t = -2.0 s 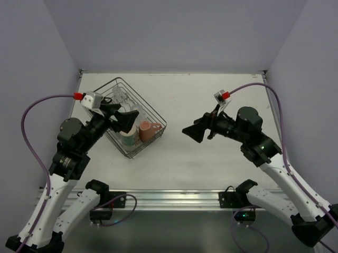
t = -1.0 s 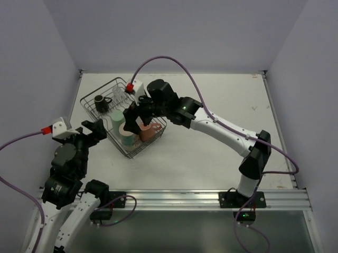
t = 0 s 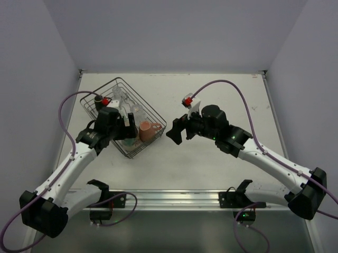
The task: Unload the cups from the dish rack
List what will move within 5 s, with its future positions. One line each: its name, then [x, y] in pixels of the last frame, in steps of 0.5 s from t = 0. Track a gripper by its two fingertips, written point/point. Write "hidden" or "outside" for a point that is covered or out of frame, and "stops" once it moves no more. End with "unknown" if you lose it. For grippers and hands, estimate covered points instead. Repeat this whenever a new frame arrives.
tall cream floral mug: [129, 137] [129, 137] [129, 137] [129, 131] [130, 124] [145, 115] [152, 114] [160, 116] [173, 110] [197, 94] [201, 93]
robot's left gripper: [119, 133]/[137, 131] [119, 132]/[137, 132] [120, 132]/[137, 132] [117, 126]/[134, 125] [116, 118]/[133, 117] [130, 111]/[143, 110] [141, 111]/[150, 110] [144, 110]/[152, 110] [125, 103]/[140, 104] [113, 118]/[132, 119] [117, 122]/[136, 124]
robot's right gripper: [167, 133]/[180, 122] [165, 134]/[178, 123] [164, 135]/[177, 124] [161, 133]/[174, 124] [156, 120]/[164, 119] [158, 113]/[164, 116] [158, 119]/[158, 119] [165, 122]/[165, 122] [171, 120]/[171, 120] [193, 89]/[194, 89] [194, 90]/[195, 89]

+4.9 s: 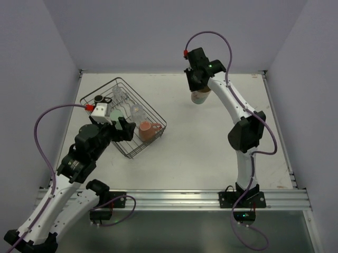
salmon pink mug: [148, 131] [148, 131] [148, 131] [148, 131] [148, 131] [147, 131] [146, 131] [144, 127] [144, 123] [153, 118] [163, 118]
robot's left gripper: [117, 122]/[135, 124] [121, 122]/[139, 125] [125, 123]/[142, 126] [129, 120]/[147, 122] [135, 122]/[153, 124] [139, 126]/[156, 127] [139, 125]/[152, 127] [133, 121]/[147, 122] [131, 119]/[145, 119] [141, 114]/[152, 114] [153, 114]/[161, 114]
robot's right gripper: [193, 89]/[194, 89] [198, 93]/[200, 93] [194, 94]/[197, 93] [187, 78]/[203, 75] [194, 89]/[210, 87] [192, 107]/[205, 104] [189, 110]/[202, 106] [179, 119]/[189, 114] [167, 123]/[174, 119] [168, 128]/[172, 127] [167, 129]/[168, 126]

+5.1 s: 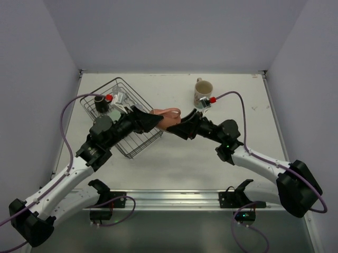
salmon pink mug: [166, 119] [171, 120] [182, 121] [220, 105] [239, 93] [233, 94] stops
robot's left gripper: [155, 116]/[163, 116] [158, 116]/[164, 116] [144, 109]/[156, 112] [125, 116]/[143, 120] [123, 120]/[141, 124] [121, 120]/[140, 123] [121, 120]/[140, 123] [114, 116]/[135, 116] [106, 116]/[126, 113] [110, 119]/[127, 116] [113, 120]/[125, 116]
robot's right gripper: [167, 128]/[168, 125] [171, 128]/[171, 127] [178, 124]/[179, 123] [212, 104]/[213, 104] [232, 88]/[233, 89] [226, 92]/[227, 92] [223, 93]/[227, 94] [218, 78]/[234, 83] [197, 97]/[211, 99] [193, 104]/[207, 103] [187, 112]/[199, 110]

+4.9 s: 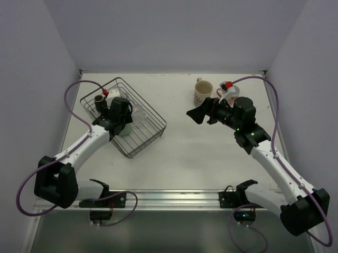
light green cup: [121, 123] [120, 112] [148, 112] [166, 112] [177, 108] [216, 98] [247, 106] stops
robot's left gripper: [113, 119]/[126, 116] [107, 111]/[120, 107] [137, 109]/[145, 107] [155, 108]/[159, 108] [156, 111]/[163, 112] [128, 113]/[145, 116] [128, 124]/[145, 130] [127, 124]/[145, 130] [128, 124]/[146, 130] [125, 120]/[145, 123] [126, 116]/[144, 117]
robot's right gripper: [188, 112]/[200, 110] [176, 120]/[184, 120] [172, 115]/[174, 115] [173, 118]/[173, 118] [176, 119]/[176, 118] [214, 99]/[215, 99] [241, 108]/[242, 108] [240, 107]/[240, 107] [234, 103]/[246, 106] [237, 89]/[255, 96] [199, 116]/[214, 115]

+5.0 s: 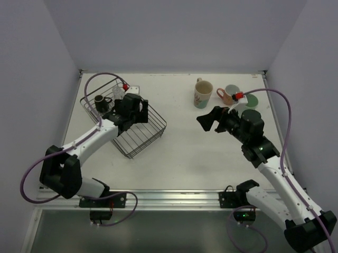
clear glass tumbler: hidden [138, 114] [136, 112] [131, 108] [148, 113] [158, 116] [163, 115] [184, 111] [207, 117] [202, 120] [200, 119]
robot's left gripper: [126, 115]/[144, 116] [130, 112]/[147, 112] [132, 112]/[146, 112] [125, 106]/[140, 104] [140, 110]/[151, 109] [153, 113]/[159, 114] [154, 114]/[161, 116] [127, 105]/[143, 107] [116, 116]/[135, 117] [116, 118]/[135, 119] [115, 120]/[134, 121]
robot's right gripper: [198, 117]/[212, 116] [192, 123]/[205, 119] [189, 125]/[201, 121] [178, 126]/[187, 125] [168, 118]/[172, 119] [166, 119]/[166, 118] [165, 119]/[165, 119] [185, 107]/[186, 107] [200, 117]/[200, 117] [195, 119]/[195, 119] [193, 120]/[194, 120]

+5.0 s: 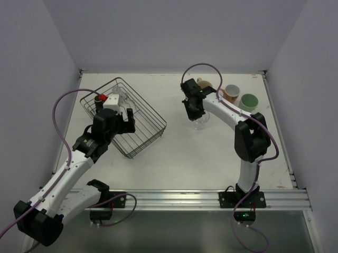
small black mug: [101, 104] [101, 104] [101, 104] hidden [101, 104] [101, 103] [102, 96] [110, 98] [132, 102] [149, 105] [151, 108]
robot's left gripper: [115, 120]/[134, 121] [113, 118]/[132, 117] [108, 104]/[127, 100] [93, 104]/[108, 97] [94, 102]/[106, 96] [96, 99]/[106, 95] [90, 88]/[100, 83] [100, 94]/[109, 88] [132, 101]/[137, 97] [143, 101]/[145, 97] [145, 106]/[145, 100]
robot's right gripper: [193, 120]/[194, 120] [188, 119]/[195, 116] [180, 103]/[197, 98] [179, 127]/[192, 120] [177, 127]/[189, 120] [175, 127]/[187, 121] [168, 128]/[179, 121] [160, 121]/[169, 116] [155, 118]/[160, 117] [153, 116]/[157, 113] [153, 113]/[153, 113]

